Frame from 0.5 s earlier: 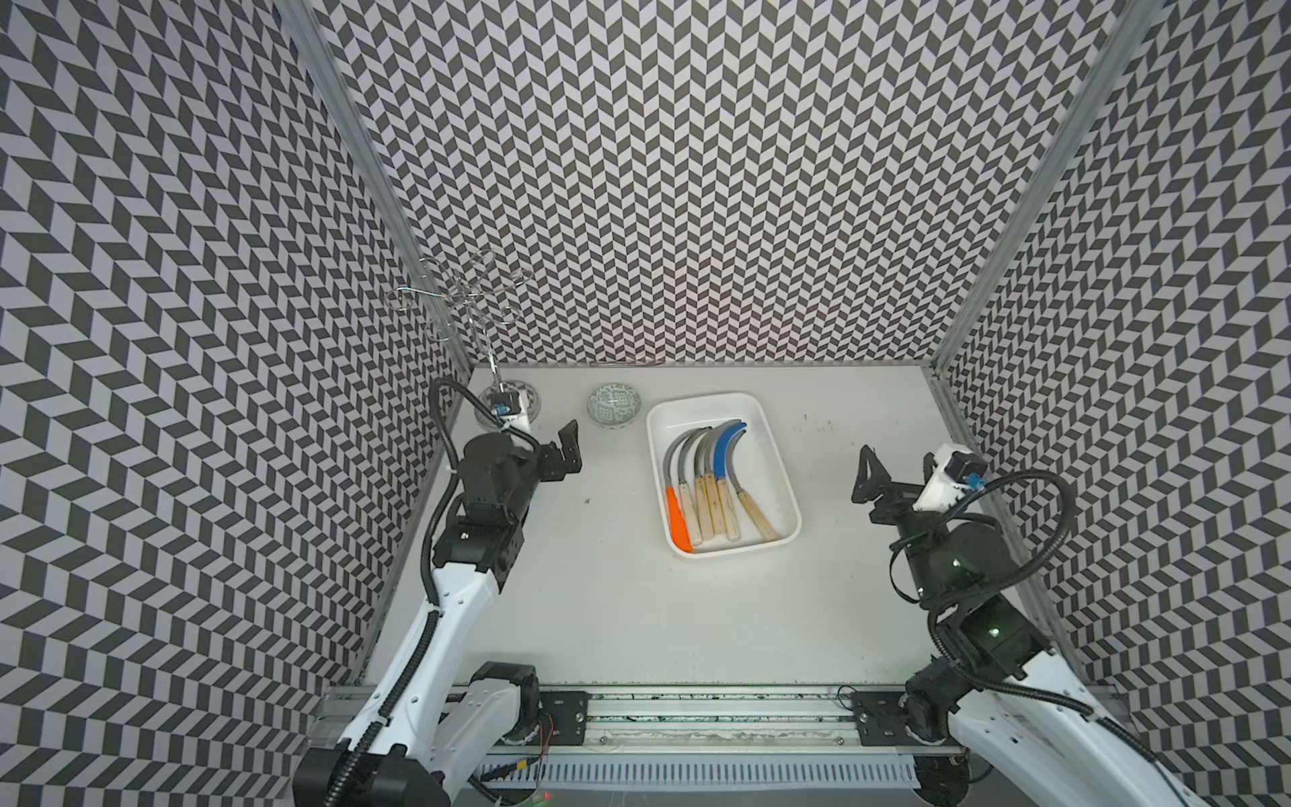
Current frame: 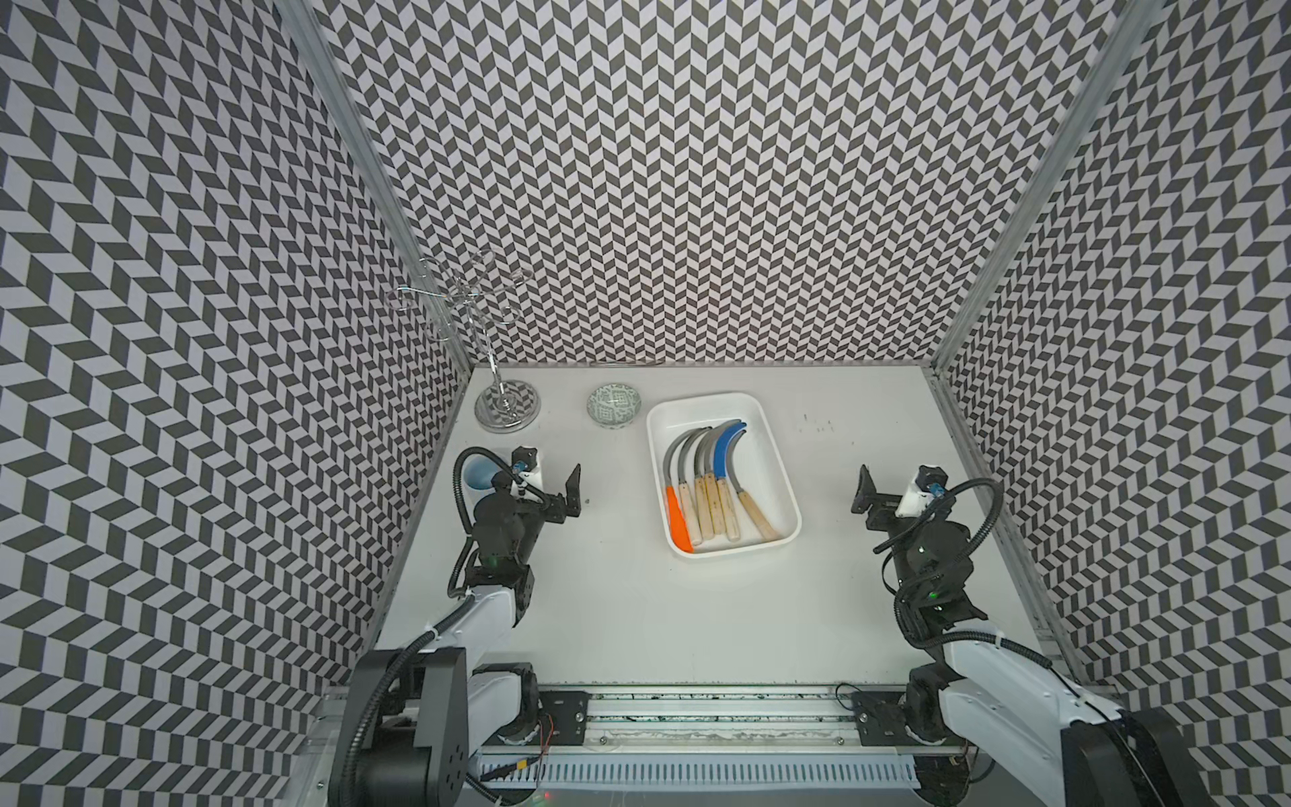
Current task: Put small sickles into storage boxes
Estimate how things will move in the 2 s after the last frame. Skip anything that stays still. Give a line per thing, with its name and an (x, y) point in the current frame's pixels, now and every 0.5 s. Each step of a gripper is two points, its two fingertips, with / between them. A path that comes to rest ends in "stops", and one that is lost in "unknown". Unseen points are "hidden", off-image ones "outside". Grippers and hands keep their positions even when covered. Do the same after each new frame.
robot's right gripper: (863, 467)/(920, 472) (868, 475)/(922, 476) (843, 470)/(892, 466) (843, 457)/(893, 453) (843, 457)/(893, 453)

